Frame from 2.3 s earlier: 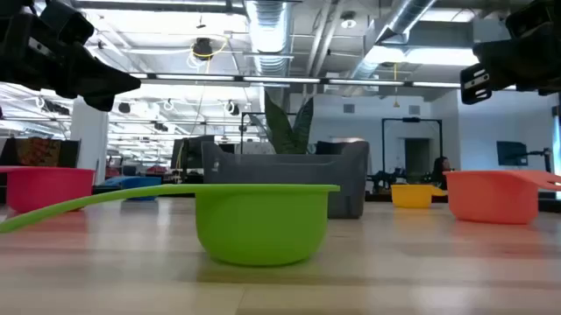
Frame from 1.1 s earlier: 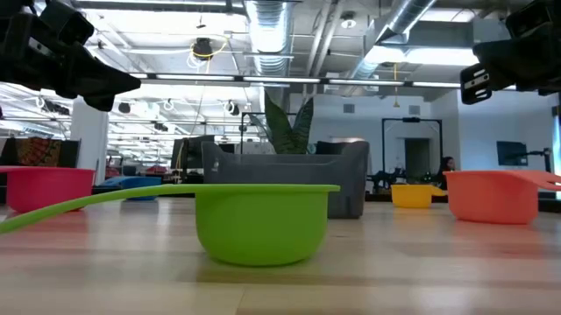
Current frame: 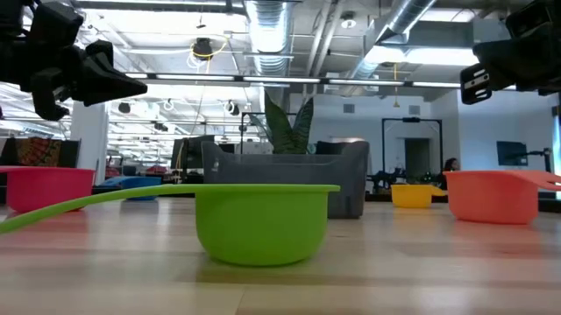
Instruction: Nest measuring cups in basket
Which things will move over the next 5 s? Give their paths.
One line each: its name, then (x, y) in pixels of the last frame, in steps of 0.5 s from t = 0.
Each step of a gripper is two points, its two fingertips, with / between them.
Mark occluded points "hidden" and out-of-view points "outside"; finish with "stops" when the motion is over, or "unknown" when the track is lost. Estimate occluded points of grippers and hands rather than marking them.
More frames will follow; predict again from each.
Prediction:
pink measuring cup: (47, 187) (47, 187) (47, 187) (47, 187) (47, 187) (47, 187) (47, 187) (47, 187) (47, 187) (49, 177) (68, 174)
robot's left gripper: (145, 88)/(145, 88) (147, 91)/(147, 91) (149, 93)/(149, 93) (149, 83)/(149, 83) (149, 59)/(149, 59) (123, 69)/(123, 69) (73, 92)/(74, 88) (93, 55)/(96, 47) (82, 65)/(86, 55) (70, 76)/(73, 67) (69, 79)/(73, 71)
robot's right gripper: (479, 54)/(473, 57) (479, 41)/(473, 43) outside (425, 44)/(425, 48) (367, 19)/(367, 22) (276, 38)/(278, 41) (183, 47)/(192, 56) (114, 69)/(138, 89) (82, 125)/(111, 138) (86, 170)/(113, 175) (97, 185)/(112, 185)

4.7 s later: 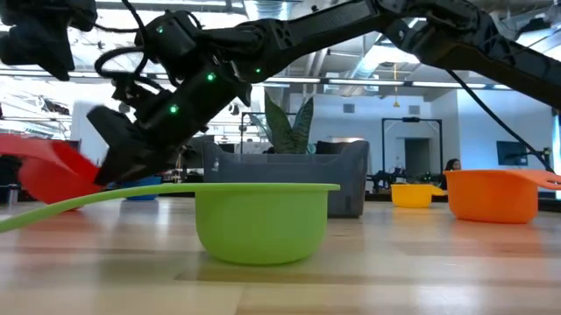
pink measuring cup: (51, 171) (79, 177) (76, 177) (128, 117) (162, 82) (169, 69) (171, 71) (176, 66) (188, 52) (199, 38) (216, 6)
robot's left gripper: (69, 78)/(72, 70) (69, 79)/(73, 71) (69, 79)/(73, 71) (80, 74)/(85, 66) (118, 64)/(121, 54) (147, 72)/(150, 61) (139, 55)/(141, 35) (147, 68)/(152, 50) (165, 62)/(165, 60) (194, 38)/(194, 38) (219, 1)/(220, 1)
robot's right gripper: (97, 183)/(119, 184) (101, 186)/(110, 186) (107, 184)/(108, 184) (152, 128)/(153, 129) (179, 99)/(181, 100) (189, 88)/(190, 89) (197, 92)/(198, 93) (192, 88)/(193, 89) (200, 68)/(202, 69) (215, 30)/(224, 39) outside/(271, 7)

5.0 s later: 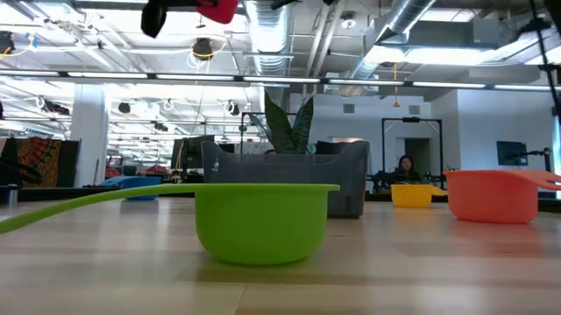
pink measuring cup: (216, 6) (269, 8) (317, 2) (317, 9) (321, 8) (339, 6) (402, 35) (476, 109) (486, 145) (493, 156) (493, 163)
robot's left gripper: (219, 1)/(220, 1) (273, 5)/(273, 5) outside outside outside outside (292, 19)/(293, 1) (274, 35)/(276, 20) (272, 45)/(274, 31) stops
robot's right gripper: outside/(271, 7) outside/(334, 12) outside/(357, 6) outside/(331, 5) outside outside (411, 14)/(411, 15) (494, 83)/(494, 83) (504, 124)/(504, 125) (509, 115)/(517, 138) (526, 100)/(543, 135)

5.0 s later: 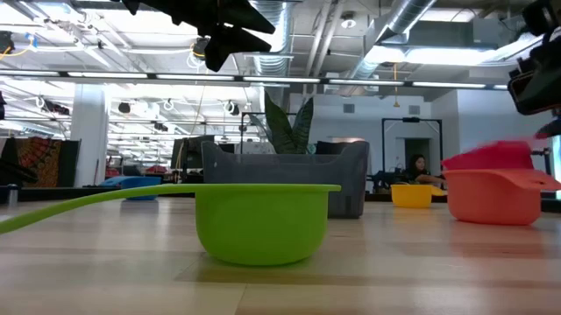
pink measuring cup: (493, 163) (494, 175) (495, 186) stops
blue measuring cup: (136, 186) (136, 186) (136, 186) (136, 186) (136, 186) (136, 186) (136, 186) (138, 187) (141, 187) (145, 187) (155, 187)
robot's left gripper: (271, 47)/(274, 32) (248, 44)/(251, 30) (169, 85)/(178, 81) (139, 116)/(148, 113) (113, 150)/(129, 148) (103, 164)/(125, 164) (104, 177)/(126, 176) (107, 187)/(126, 186) (113, 187)/(126, 185) (122, 181)/(134, 179) (136, 152)/(144, 149)
robot's right gripper: (526, 100)/(543, 135) (514, 100)/(529, 120) (403, 55)/(408, 70) (376, 16)/(378, 42) (371, 21)/(374, 55) (369, 30)/(373, 63) (368, 34)/(373, 66) (369, 32)/(373, 65) (369, 32)/(373, 65) (369, 32)/(373, 65) (359, 54)/(367, 86)

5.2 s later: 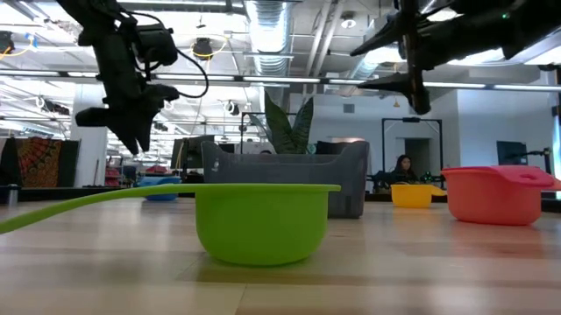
blue measuring cup: (160, 187) (160, 187) (160, 187) (161, 181) (172, 135) (191, 62) (204, 21) hidden (232, 1) (295, 16) (400, 40)
robot's left gripper: (138, 153)/(145, 151) (135, 184)/(156, 173) (145, 188)/(161, 177) (155, 181)/(155, 180) (173, 141)/(173, 141) (183, 53)/(183, 53) (200, 3)/(200, 3) outside outside (217, 1)/outside (216, 10)/outside
robot's right gripper: (348, 53)/(355, 85) (348, 38)/(353, 72) (349, 36)/(353, 72) (349, 37)/(353, 72) (347, 30)/(352, 66) outside/(304, 18) outside/(241, 0) outside outside outside outside

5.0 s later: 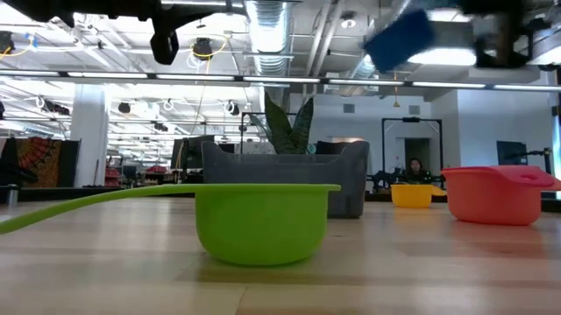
blue measuring cup: (400, 40) (487, 104) (492, 129) (490, 137) (487, 141) (494, 151) (494, 160) (495, 177) stops
robot's left gripper: (216, 10)/outside (216, 26)/(216, 12) (215, 29)/(215, 15) (214, 33)/(215, 19) (214, 33)/(215, 20) (214, 34)/(215, 20) (214, 33)/(215, 20) (213, 42)/(213, 28) (203, 45)/(203, 32) (195, 66)/(196, 54) (193, 70)/(194, 59)
robot's right gripper: outside (514, 67)/(514, 67) (518, 102)/(518, 102) (516, 109)/(516, 109) (513, 105)/(513, 106) (514, 96)/(523, 121) (547, 69)/outside outside (476, 90)/(476, 92) (442, 142)/(442, 142) (498, 166)/(498, 166)

